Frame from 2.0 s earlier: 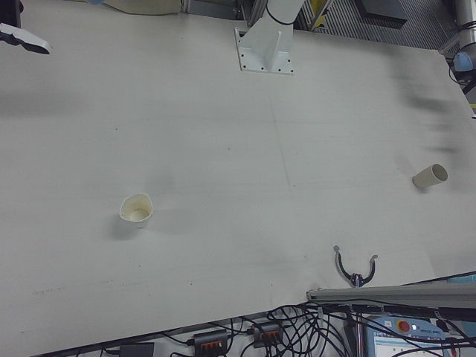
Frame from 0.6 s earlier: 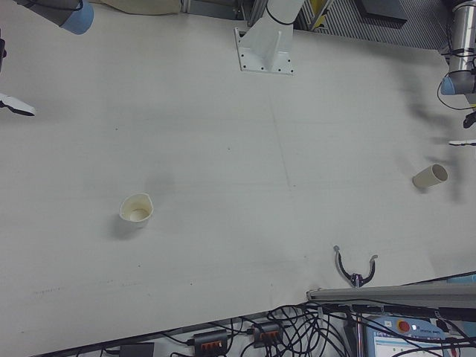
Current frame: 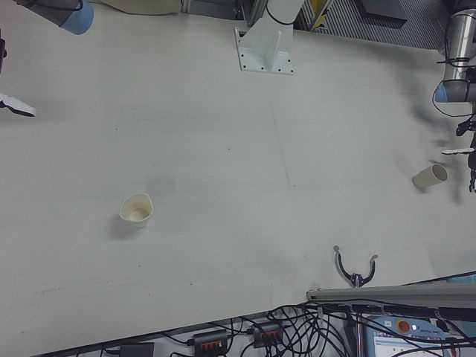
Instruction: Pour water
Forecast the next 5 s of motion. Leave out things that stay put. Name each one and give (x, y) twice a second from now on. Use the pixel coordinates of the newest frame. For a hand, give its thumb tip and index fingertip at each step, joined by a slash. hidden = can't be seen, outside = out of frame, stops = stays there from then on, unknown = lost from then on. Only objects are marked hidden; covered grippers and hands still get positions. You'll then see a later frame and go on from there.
right robot hand: (441, 152)/(475, 190) (437, 154)/(474, 195) (434, 156)/(472, 200) (425, 156)/(462, 201) (420, 158)/(454, 202) (417, 162)/(450, 203) (416, 164)/(446, 201) (416, 165)/(442, 199) (416, 164)/(433, 184) stops

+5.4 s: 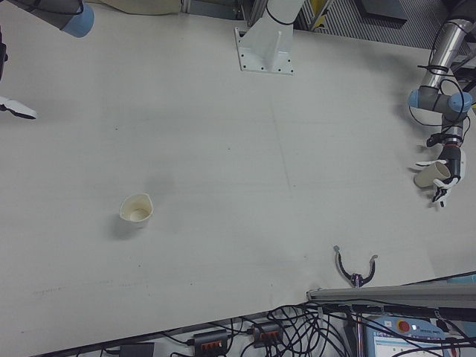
grey-beige cup: (432, 175) (441, 169) (451, 163) (459, 158) (461, 157) (464, 156) (466, 156) (465, 156) (465, 156) (464, 156) (460, 152)
left robot hand: (37, 116)/(0, 186) (41, 127)/(0, 195) (45, 137)/(0, 205) (53, 148)/(7, 214) (80, 161)/(39, 223) (108, 173)/(72, 232) (132, 184)/(102, 240) (144, 190)/(119, 243) (154, 195)/(136, 244) (151, 189)/(155, 224) (149, 188)/(156, 221)
right robot hand: (415, 164)/(434, 181) (426, 160)/(444, 175) (438, 156)/(454, 170) (448, 152)/(462, 165) (450, 151)/(464, 164) (453, 150)/(467, 163) (455, 149)/(469, 162) (454, 150)/(468, 163) (454, 150)/(468, 163) (453, 150)/(467, 162) (449, 146)/(461, 158)

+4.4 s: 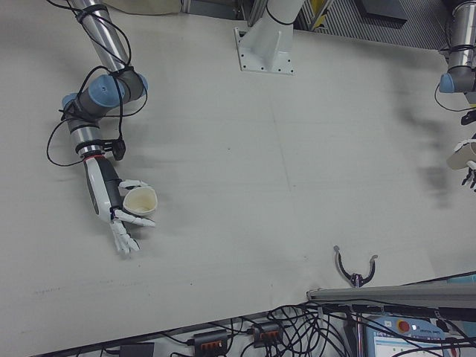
white paper cup: (140, 203) (139, 202) (139, 201) (138, 200) (130, 202) (122, 203) (120, 204) (123, 204) (125, 204) (130, 200) (136, 197)
grey-beige cup: (465, 156) (461, 153) (456, 149) (452, 146) (456, 146) (460, 147) (462, 147) (463, 147) (464, 147) (464, 147) (443, 152)
left robot hand: (151, 189)/(155, 225) (149, 188)/(156, 221) (147, 186)/(156, 218) (145, 185)/(156, 215) (139, 188)/(147, 217) (133, 190)/(138, 218) (133, 191)/(137, 219) (136, 191)/(140, 221) (140, 191)/(144, 221) (145, 189)/(150, 215) (152, 187)/(158, 212)
right robot hand: (454, 150)/(468, 163) (449, 147)/(462, 159) (445, 143)/(457, 155) (440, 139)/(451, 151) (445, 140)/(455, 152) (450, 140)/(460, 153) (452, 141)/(462, 153) (452, 141)/(463, 153) (453, 141)/(464, 153) (453, 141)/(464, 153) (432, 145)/(440, 157)

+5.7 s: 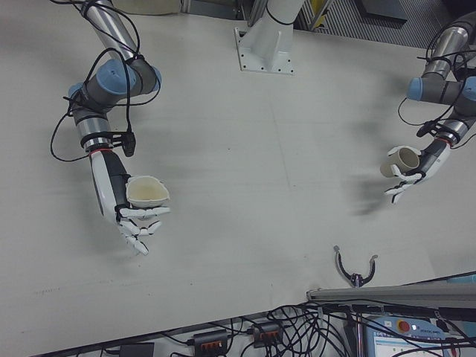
white paper cup: (147, 195) (167, 187) (197, 172) (246, 144) (281, 123) hidden hidden hidden (207, 161) (189, 158) (170, 155)
grey-beige cup: (399, 162) (362, 154) (332, 145) (318, 137) (306, 130) (301, 129) (322, 138) (347, 147) (372, 156) (404, 156) (436, 156)
left robot hand: (163, 184)/(170, 210) (177, 176)/(190, 202) (204, 162)/(221, 186) (252, 138)/(268, 157) (292, 118)/(308, 136) (314, 108)/(328, 134) (282, 120)/(297, 151) (243, 135)/(258, 171) (207, 150)/(221, 190) (195, 152)/(200, 192) (184, 154)/(179, 194)
right robot hand: (388, 154)/(393, 166) (352, 144)/(353, 156) (325, 135)/(321, 148) (313, 126)/(304, 145) (304, 119)/(291, 141) (299, 119)/(288, 137) (317, 128)/(310, 143) (338, 138)/(336, 151) (360, 148)/(363, 158) (392, 148)/(397, 159) (424, 149)/(432, 160)

